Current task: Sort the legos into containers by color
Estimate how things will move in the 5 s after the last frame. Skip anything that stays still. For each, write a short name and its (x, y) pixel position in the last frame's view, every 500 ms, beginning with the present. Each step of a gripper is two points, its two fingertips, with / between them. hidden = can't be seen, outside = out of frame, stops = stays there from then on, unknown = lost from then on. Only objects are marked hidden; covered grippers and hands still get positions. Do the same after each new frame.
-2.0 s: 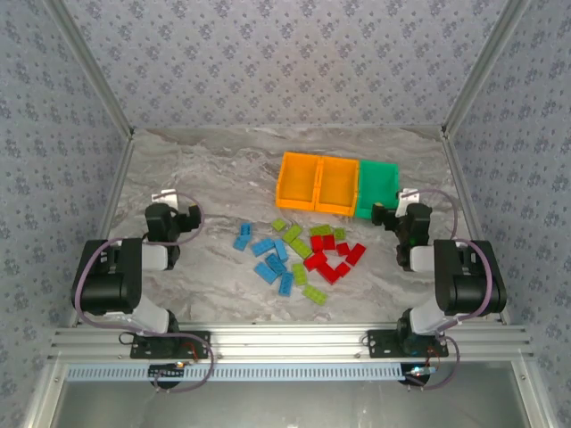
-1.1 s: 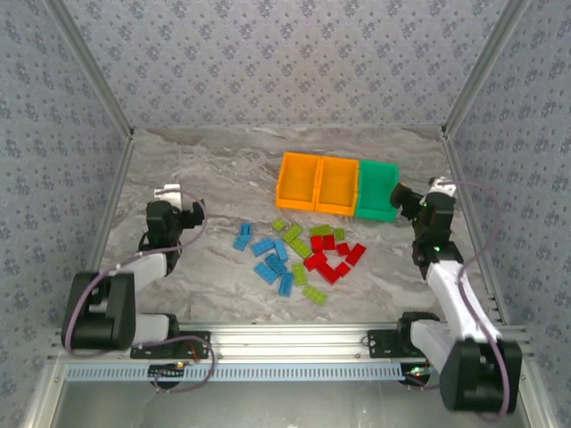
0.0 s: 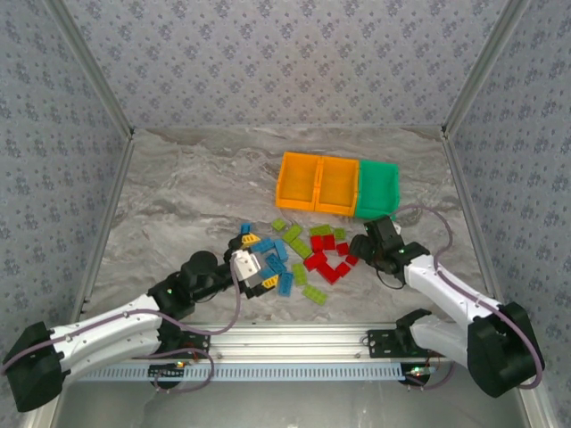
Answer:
long red brick: (355, 254) (355, 254) (361, 258) (367, 220) (370, 190) stops
robot's left gripper: (260, 241)/(276, 274) (259, 242)/(276, 273) (258, 241)/(275, 272) (258, 241)/(276, 271) (247, 230)/(273, 252) (209, 221)/(240, 219) (226, 229)/(254, 227) (241, 234)/(253, 234) (274, 201)/(284, 202) (296, 184)/(307, 185) (289, 181)/(303, 183)
robot's right gripper: (356, 247)/(378, 257) (353, 244)/(370, 252) (361, 247)/(369, 251) (374, 187)/(383, 189) (368, 177)/(385, 182) (356, 188)/(375, 193) (307, 265)/(327, 259) (311, 265)/(331, 261) (316, 253)/(337, 251) (322, 248)/(343, 247) (322, 249)/(344, 248)

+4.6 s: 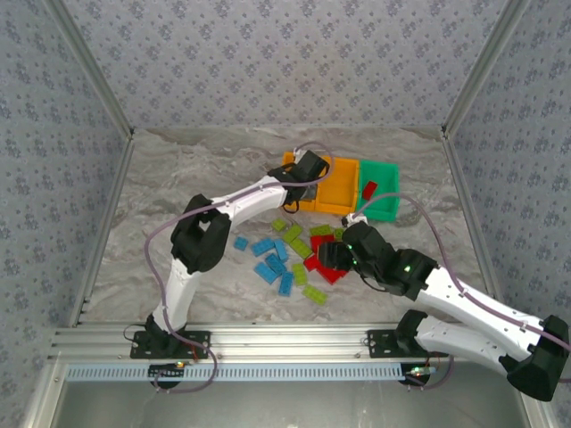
long green brick: (301, 248) hidden hidden (302, 251) (305, 248) hidden (333, 185) stops
robot's left gripper: (294, 182)/(308, 184) (285, 182)/(299, 185) (239, 237)/(255, 255) (232, 253)/(248, 284) (230, 253)/(247, 285) (227, 249)/(246, 280) stops
robot's right gripper: (323, 249)/(344, 248) (320, 251)/(342, 249) (293, 252)/(309, 243) (291, 246)/(303, 239) (297, 245)/(305, 241) (336, 186)/(345, 186) (329, 173)/(346, 175) (330, 211)/(352, 213) (335, 252)/(357, 257) (340, 264)/(356, 270) (351, 264)/(360, 269)

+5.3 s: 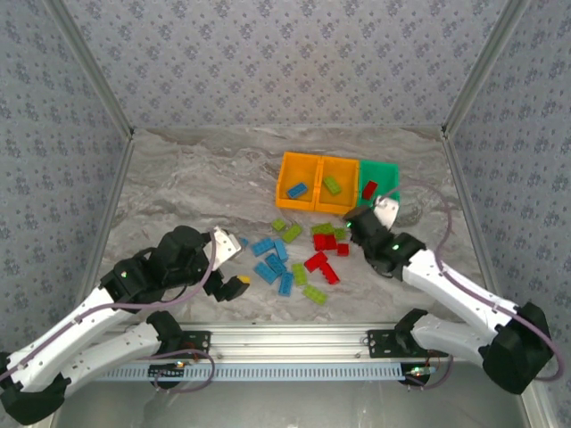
long green brick: (292, 233) (292, 233) (292, 233) hidden hidden hidden hidden (337, 183) (338, 190) (339, 197) (339, 202)
robot's left gripper: (228, 247)/(248, 277) (227, 246)/(247, 277) (223, 238)/(250, 254) (282, 235)/(300, 244) (285, 229)/(302, 239) (289, 234)/(301, 241) (305, 224)/(313, 229) (330, 178)/(339, 182) (326, 184)/(338, 189) (236, 225)/(251, 226) (234, 237)/(249, 237)
robot's right gripper: (363, 224)/(373, 228) (375, 185)/(386, 189) (365, 177)/(382, 183) (330, 258)/(350, 256) (329, 259)/(357, 256) (328, 259)/(356, 256) (332, 254)/(361, 253) (343, 251)/(371, 253) (344, 255)/(373, 257) (331, 258)/(360, 260) (328, 257)/(357, 259)

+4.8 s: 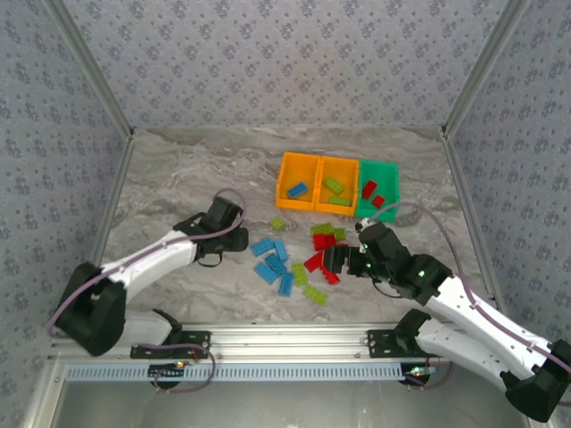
small blue brick: hidden hidden (239, 243) hidden hidden hidden (309, 177) stops
robot's left gripper: (228, 238)/(242, 238) (233, 238)/(247, 238) (235, 234)/(244, 234) (298, 170)/(306, 171) (301, 168)/(313, 170) (281, 197)/(296, 207) (237, 251)/(254, 285) (238, 252)/(253, 287) (238, 253)/(253, 287) (238, 253)/(253, 287) (230, 242)/(250, 275)
robot's right gripper: (327, 256)/(356, 259) (329, 258)/(358, 260) (324, 256)/(352, 258) (325, 240)/(350, 241) (328, 238)/(353, 241) (321, 243)/(351, 244) (307, 246)/(330, 241) (310, 247)/(323, 244) (308, 243)/(321, 240) (311, 238)/(321, 236) (389, 194)/(398, 198)

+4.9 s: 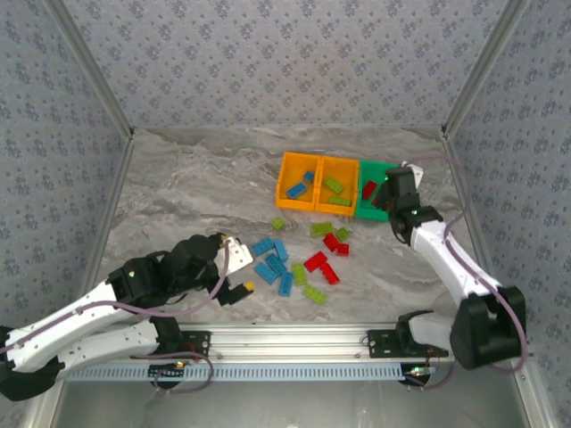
red brick: (331, 242) (331, 242) (333, 239) (342, 223) (351, 208) hidden hidden hidden hidden (385, 192) (385, 192)
small red brick: (343, 250) (343, 250) (343, 250) hidden hidden hidden hidden hidden hidden (383, 184) (383, 184)
robot's left gripper: (234, 247)/(251, 281) (215, 228)/(242, 256) (216, 228)/(243, 256) (222, 233)/(247, 261) (222, 233)/(247, 262) (221, 233)/(247, 261) (219, 233)/(244, 261) (220, 234)/(248, 258) (258, 214)/(288, 224) (272, 216)/(293, 225) (277, 224)/(284, 228)
robot's right gripper: (385, 191)/(394, 195) (372, 187)/(388, 193) (347, 221)/(366, 225) (335, 247)/(353, 248) (348, 230)/(358, 231) (372, 202)/(381, 205) (371, 182)/(387, 188) (350, 215)/(370, 218) (322, 268)/(347, 264) (313, 263)/(342, 257) (316, 257)/(345, 252)

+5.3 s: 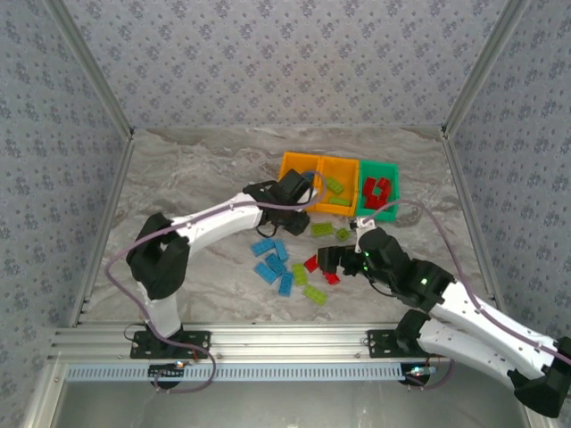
small green brick: (343, 234) (343, 234) (343, 234) hidden (343, 234) hidden hidden hidden (344, 193) (338, 188) (338, 188)
robot's left gripper: (294, 219)/(301, 224) (338, 180)/(346, 185) (333, 186)/(343, 194) (283, 236)/(292, 257) (253, 257)/(255, 295) (254, 253)/(258, 291) (253, 250)/(257, 288) stops
robot's right gripper: (321, 251)/(350, 248) (335, 244)/(365, 243) (339, 248)/(370, 248) (340, 246)/(369, 253) (342, 226)/(362, 238) (341, 231)/(354, 240) (346, 229)/(355, 234) (337, 178)/(346, 180) (327, 177)/(347, 181) (308, 234)/(338, 228) (310, 234)/(330, 229)

